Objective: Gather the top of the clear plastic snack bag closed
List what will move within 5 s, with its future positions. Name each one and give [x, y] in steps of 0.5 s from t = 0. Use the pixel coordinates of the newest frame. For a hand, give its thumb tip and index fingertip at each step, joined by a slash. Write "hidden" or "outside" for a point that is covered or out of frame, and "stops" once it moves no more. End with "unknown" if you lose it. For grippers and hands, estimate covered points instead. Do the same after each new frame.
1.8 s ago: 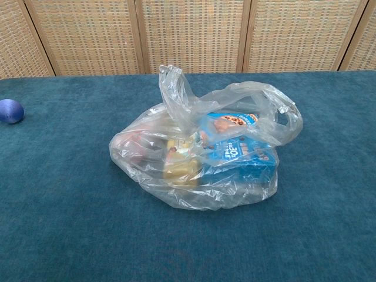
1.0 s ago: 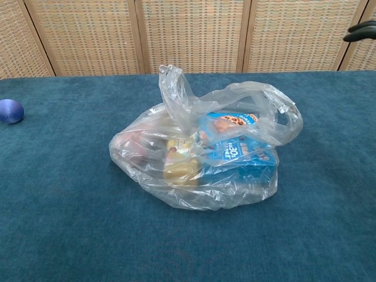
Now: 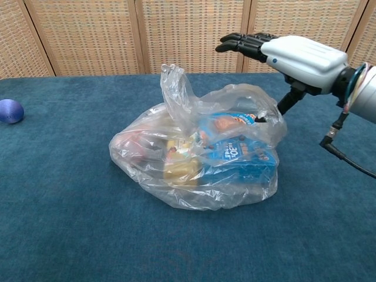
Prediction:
clear plastic snack bag: [202, 149] [200, 148] [203, 143] [206, 134] [208, 129] stops
left robot hand: outside outside outside outside [0, 85]/[4, 65] [51, 92]/[74, 71] [101, 88]/[123, 78] [123, 80]/[146, 78] [137, 74]/[164, 74] [157, 65]/[185, 67] [172, 42]/[199, 47]
right robot hand: [255, 120]/[216, 49] [226, 94]/[202, 19] [203, 60]/[191, 3] [200, 27]/[191, 0] [207, 18]/[197, 0] [212, 19]/[202, 0] [216, 20]/[206, 0] [219, 21]/[208, 0] [219, 21]/[209, 0] [219, 22]/[209, 0] [217, 23]/[206, 0]

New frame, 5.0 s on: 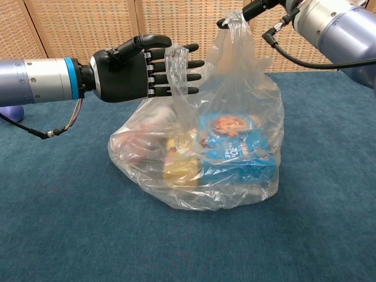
clear plastic snack bag: [208, 127] [209, 126] [206, 121] [204, 117] [200, 118] [197, 118] [197, 116] [196, 116] [196, 117] [198, 118] [199, 118]
left robot hand: [172, 42]/[199, 47] [184, 39]/[214, 46] [186, 14]/[217, 14] [189, 2]/[217, 1] [189, 0]/[216, 0] [189, 0]/[216, 0] [189, 0]/[217, 0] [184, 0]/[212, 0] [184, 0]/[211, 0] [192, 0]/[219, 0] [201, 0]/[227, 0]
right robot hand: [217, 23]/[206, 0] [209, 18]/[200, 0] [213, 5]/[203, 0] outside outside outside outside outside outside outside outside

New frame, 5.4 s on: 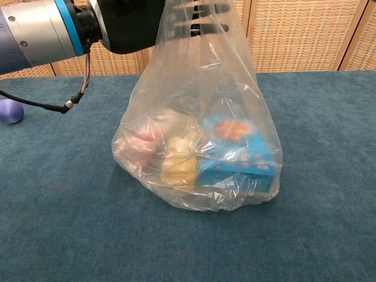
clear plastic snack bag: [200, 119] [204, 120] [202, 119] [203, 119] [205, 120] [207, 122] [208, 122] [210, 123] [213, 122] [216, 120] [217, 120]
left robot hand: [207, 0]/[231, 0] [220, 0]/[240, 0] [213, 0]/[234, 0] [221, 0]/[238, 0] [234, 0]/[248, 0] [248, 0]/[256, 0] [263, 1]/[262, 0] [275, 2]/[272, 0] [281, 0]/[282, 0] [282, 0]/[284, 0] [284, 0]/[287, 0]

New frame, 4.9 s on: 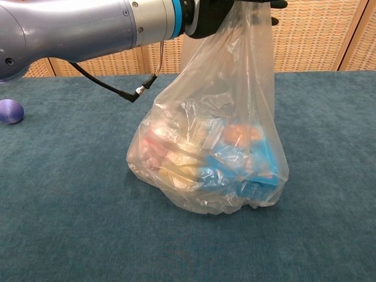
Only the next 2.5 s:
clear plastic snack bag: [217, 120] [218, 118] [214, 118] [209, 112] [212, 100] [216, 91]
left robot hand: [284, 0]/[287, 0] [281, 0]/[285, 0] [264, 0]/[269, 0] [243, 0]/[249, 0] [236, 0]/[242, 0] outside

